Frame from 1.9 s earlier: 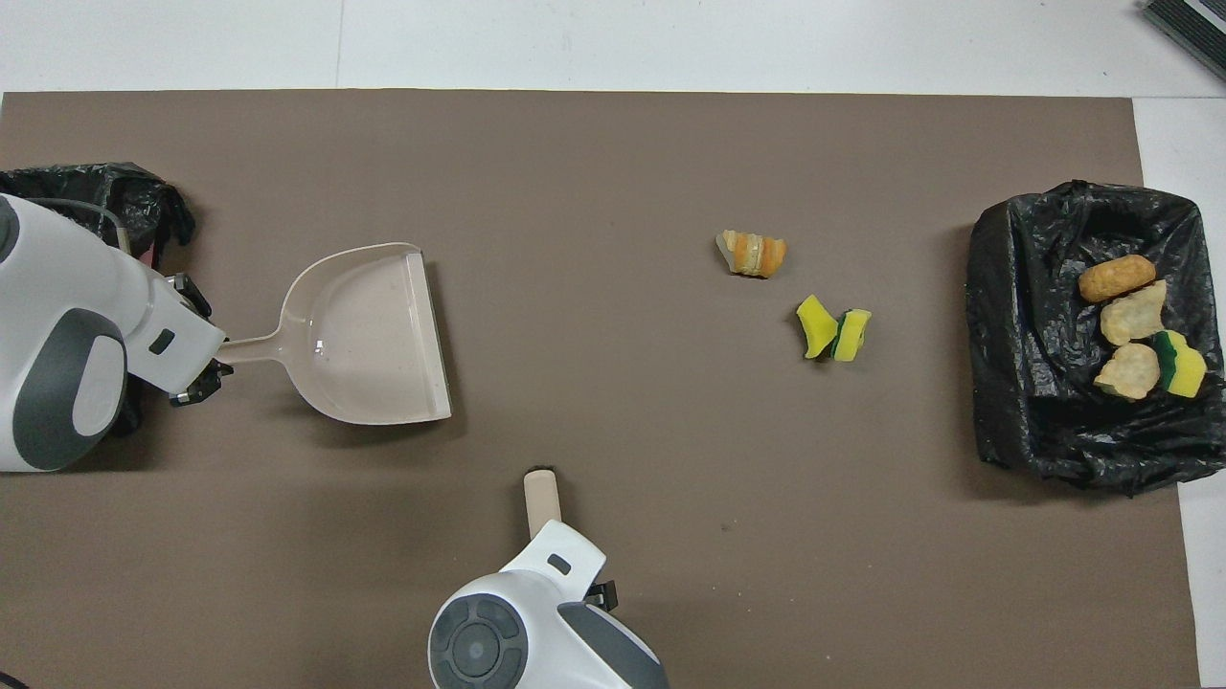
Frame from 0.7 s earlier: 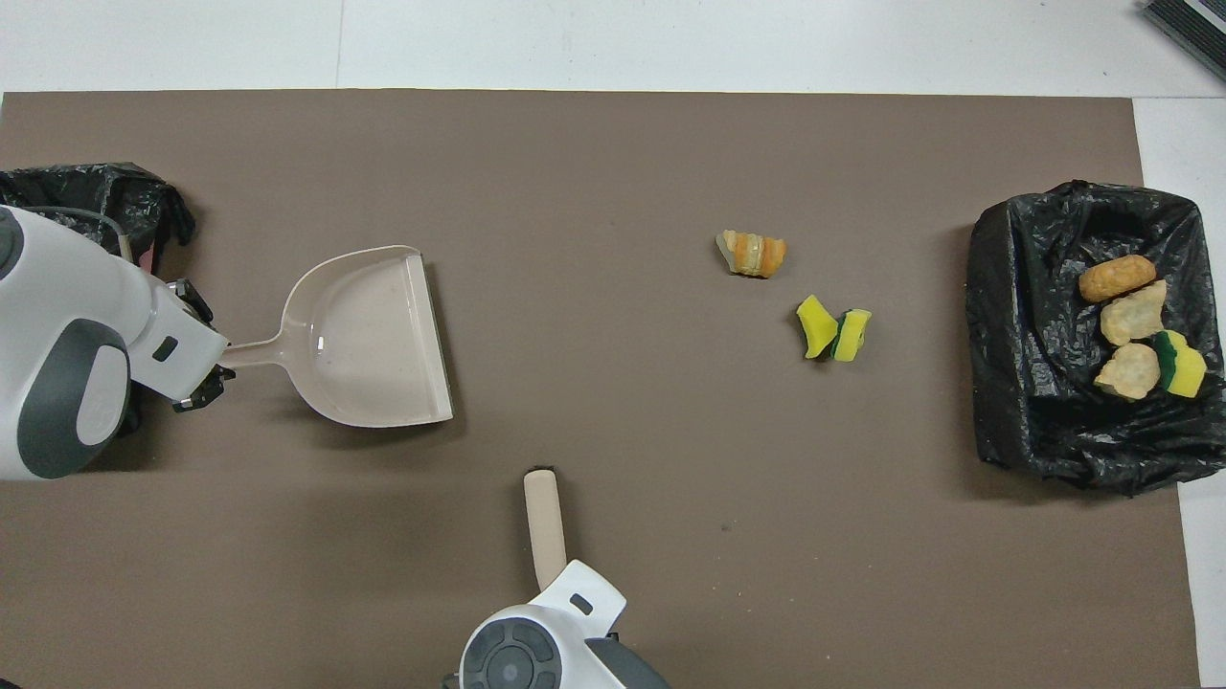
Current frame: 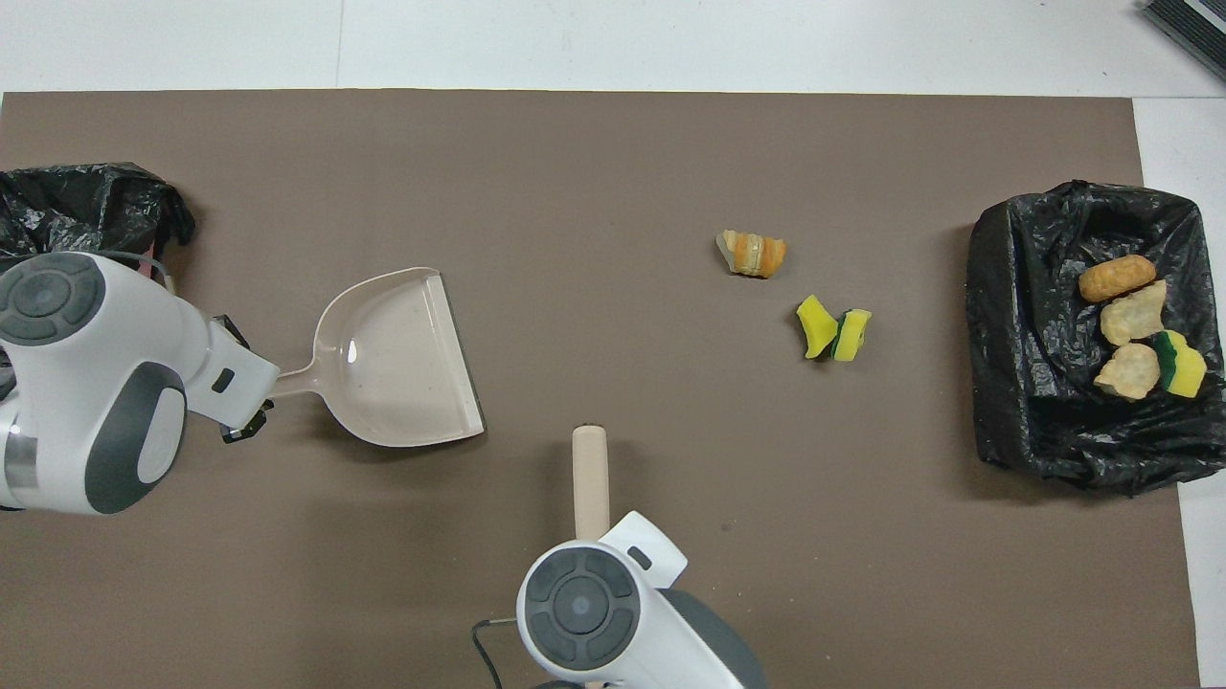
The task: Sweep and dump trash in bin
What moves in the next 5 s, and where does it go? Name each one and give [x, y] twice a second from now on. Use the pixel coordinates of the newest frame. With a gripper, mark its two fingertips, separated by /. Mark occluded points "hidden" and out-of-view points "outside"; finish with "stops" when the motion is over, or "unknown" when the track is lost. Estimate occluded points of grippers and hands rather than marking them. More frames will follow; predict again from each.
beige dustpan: [387, 362] [442, 356] [464, 365] stops
beige hand brush: [592, 547] [718, 409] [884, 332] [909, 347] [809, 370] [672, 384] [586, 378] [657, 324] [781, 270] [770, 296] [658, 338]
striped bread piece: [751, 253] [751, 253] [751, 253] [751, 253] [740, 247] [726, 241] [726, 241] [726, 241] [726, 241] [720, 242] [608, 279]
yellow sponge piece: [816, 325] [816, 325] [816, 325] [816, 325] [742, 333] [616, 334] [519, 325] [513, 310] stops
notched yellow sponge piece: [850, 335] [850, 335] [850, 335] [850, 335] [769, 346] [640, 361] [546, 364] [578, 327] [610, 318] [613, 318] [596, 333]
robot's left gripper: [262, 403]/[256, 380] [334, 413]/[324, 391] [360, 430]/[349, 409] [361, 431]/[350, 410] [362, 435]/[351, 414] stops
robot's right gripper: [606, 617]/[584, 618] [722, 476]/[700, 473] [898, 387]/[876, 386] [941, 391]/[921, 398] [845, 408]/[827, 416] [703, 428]/[685, 434] [603, 434]/[584, 439] [684, 376]/[665, 379] [804, 325]/[784, 328] [792, 338]/[774, 343] [687, 377]/[669, 383]

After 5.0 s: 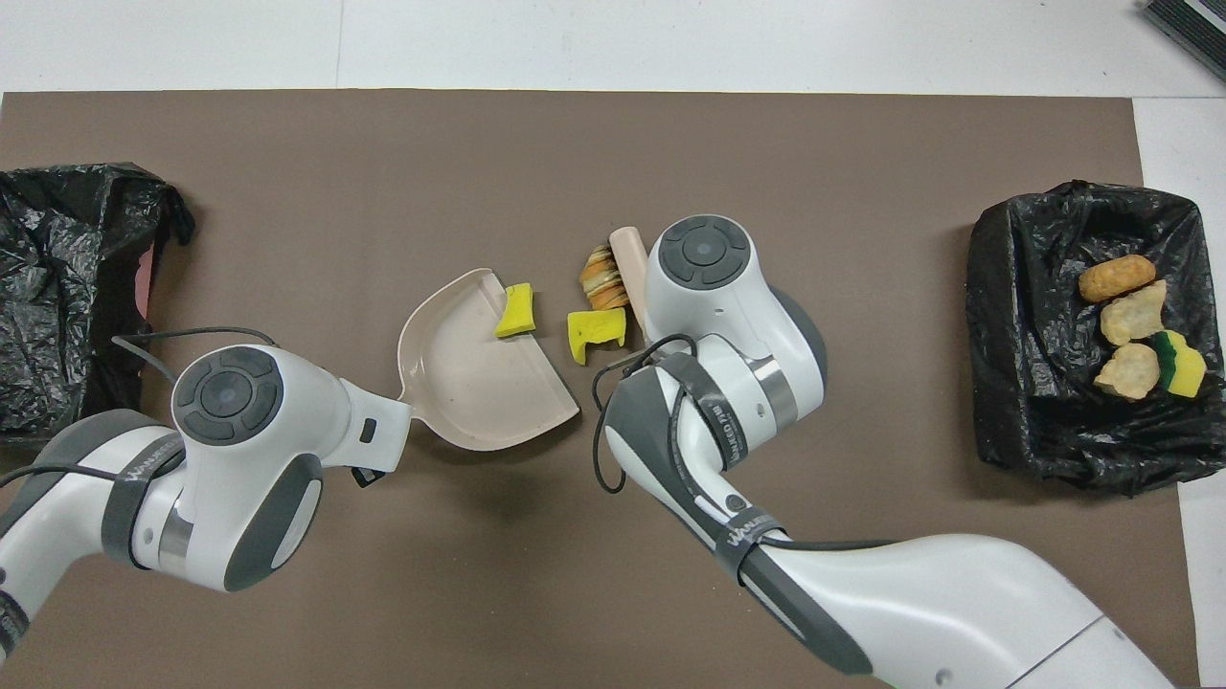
beige dustpan: [471, 367] [490, 371] [492, 361] [436, 325] [318, 280] [148, 285] [21, 285] [2, 307] hidden hidden hidden
beige hand brush: [655, 339] [553, 383] [585, 376] [606, 410] [570, 500] [553, 535] stops
striped bread piece: [605, 279] [496, 331] [489, 325] [426, 289] [304, 246] [161, 256] hidden hidden hidden [13, 325] [19, 322]
yellow sponge piece: [515, 310] [464, 361] [463, 361] [405, 331] [286, 296] [125, 308] [17, 315] hidden hidden hidden hidden
notched yellow sponge piece: [596, 333] [521, 401] [519, 397] [470, 360] [362, 311] [224, 302] hidden hidden hidden hidden hidden
robot's left gripper: [370, 441]/[358, 421] [393, 445]/[380, 424] [398, 442]/[385, 422] [362, 403]/[345, 386] [236, 397]/[213, 382] [66, 414]/[40, 405] outside outside outside outside outside
robot's right gripper: [684, 379]/[666, 385] [585, 430]/[567, 436] [628, 415]/[609, 420] [627, 466]/[605, 468] [585, 560]/[564, 561] [566, 585]/[546, 587] [591, 581]/[522, 584] [658, 498]/[573, 511] [813, 364]/[726, 387] [1006, 300]/[918, 326] [1147, 322]/[1053, 343]

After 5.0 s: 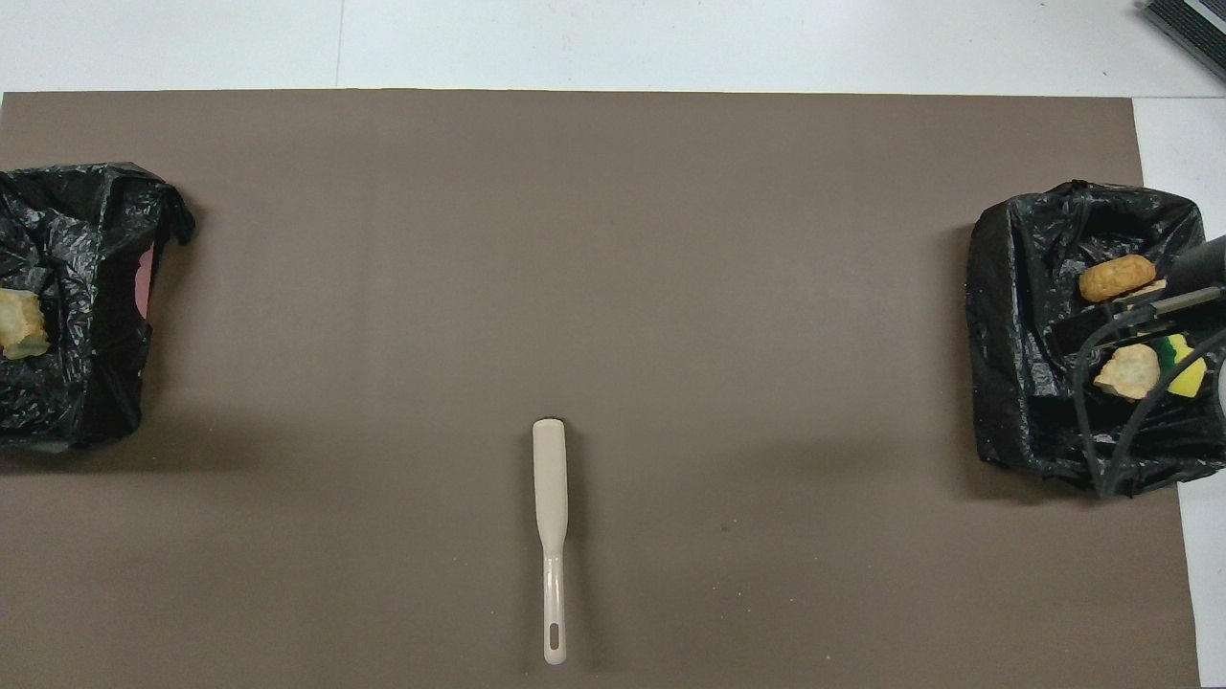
beige dustpan: hidden hidden hidden [6, 268] [48, 194] [228, 181] [444, 192] [549, 223] [562, 236] stops
robot's left gripper: outside outside outside outside outside [154, 300]/[120, 293] [442, 316]/[413, 314] [551, 328]/[526, 327] [569, 335]/[546, 334] [566, 329]/[543, 329] [573, 315]/[531, 315]
robot's right gripper: [1147, 323]/[1053, 343] [1156, 324]/[1059, 345] [1161, 326]/[1063, 343] [1191, 322]/[1087, 330] stops

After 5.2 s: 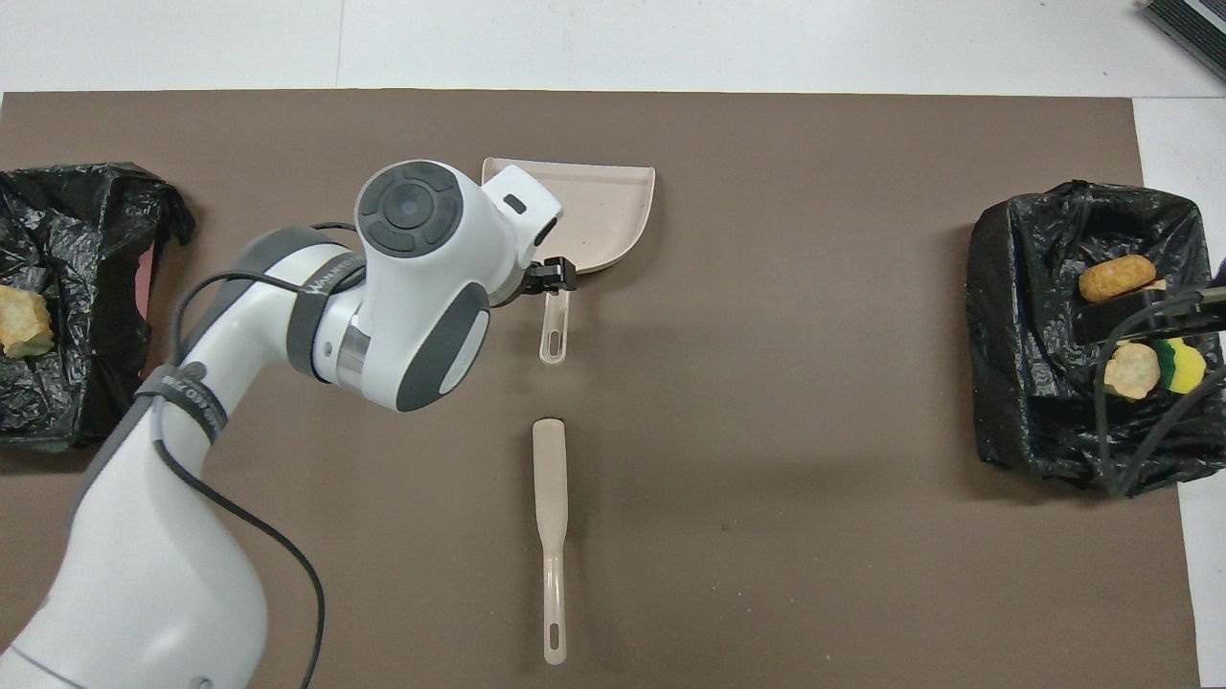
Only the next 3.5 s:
robot's left gripper: [552, 286]/[482, 291] [422, 276]/[341, 290] [269, 314]/[176, 323] [162, 323]/[61, 332] [93, 332]/outside [78, 332]/outside [83, 347]/outside [83, 347]/outside

